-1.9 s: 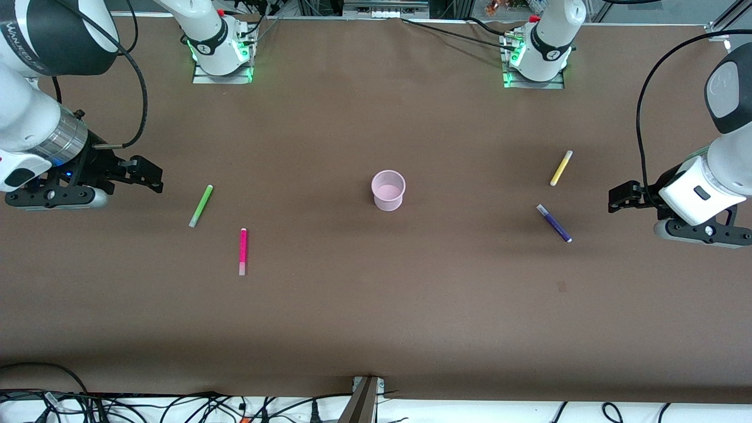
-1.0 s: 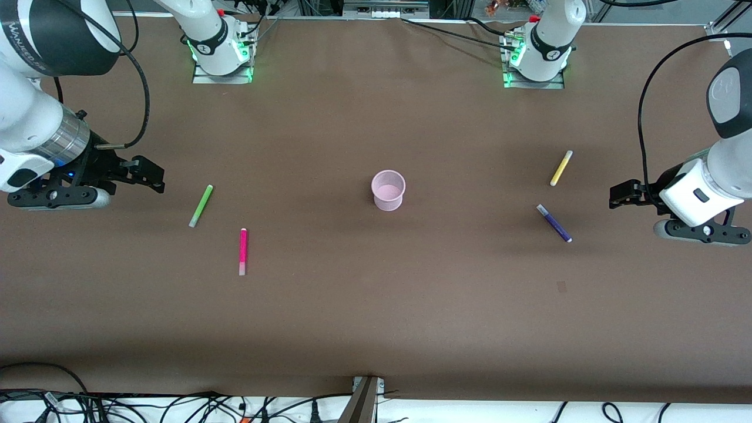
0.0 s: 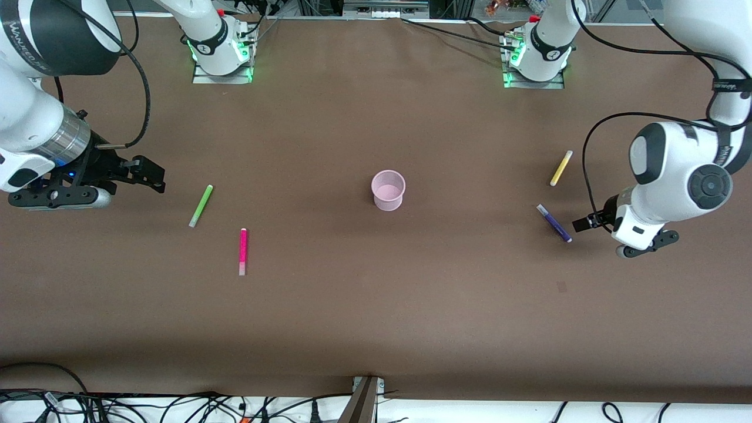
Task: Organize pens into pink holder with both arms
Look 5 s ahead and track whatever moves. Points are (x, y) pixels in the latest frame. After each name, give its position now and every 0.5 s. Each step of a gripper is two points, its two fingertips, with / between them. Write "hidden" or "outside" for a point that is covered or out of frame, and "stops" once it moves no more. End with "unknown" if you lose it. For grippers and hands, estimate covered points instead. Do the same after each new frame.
purple pen: (555, 223) (555, 223) (555, 223) (555, 223) (555, 224) (554, 230) (521, 223) (459, 203) (418, 189) (406, 186) (403, 187)
robot's left gripper: (575, 226)/(606, 215) (555, 231)/(580, 216) (547, 234)/(571, 218) (544, 234)/(568, 219) (549, 231)/(558, 226) (552, 237)/(557, 234) (533, 232)/(538, 228) (459, 209)/(462, 203) (416, 194)/(419, 189) (408, 192)/(411, 187) (407, 196)/(410, 192)
robot's right gripper: (117, 191)/(161, 190) (117, 191)/(161, 190) (117, 191)/(161, 190) (117, 191)/(161, 190) (117, 191)/(161, 190) (117, 191)/(161, 190) (117, 191)/(161, 190) (126, 206)/(169, 205) (164, 227)/(201, 224) (209, 250)/(241, 249) (227, 247)/(251, 247)

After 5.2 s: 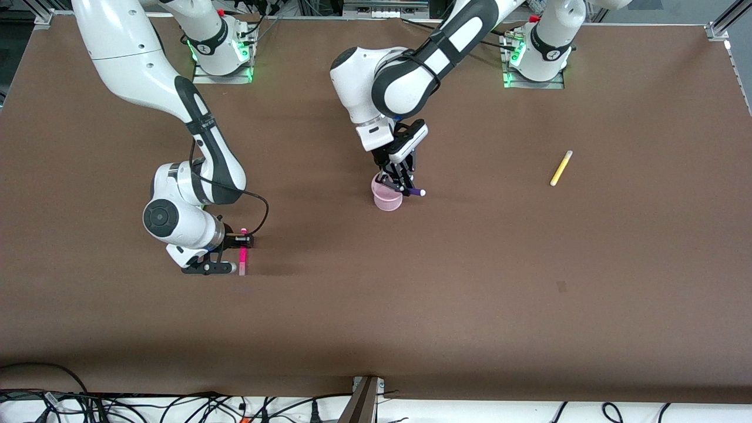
pink pen: (243, 251) (239, 251) (240, 251) (245, 248) (279, 231) (343, 202) (388, 171) (398, 158) (399, 165) (395, 172) (392, 177)
robot's left gripper: (406, 195)/(409, 191) (403, 192)/(407, 187) (396, 201)/(412, 181) (421, 223)/(441, 195) (464, 227)/(491, 198) (522, 220)/(559, 201) (572, 192)/(616, 193) (587, 196)/(630, 200) (586, 188)/(630, 193) (584, 177)/(631, 184) (581, 177)/(628, 184)
robot's right gripper: (230, 245)/(249, 245) (237, 244)/(242, 244) (237, 245)/(242, 245) (245, 239)/(250, 240) (274, 224)/(279, 226) (344, 196)/(348, 200) (399, 156)/(403, 160) (402, 147)/(406, 151) (400, 156)/(404, 160) (399, 161)/(403, 165) (390, 166)/(400, 176)

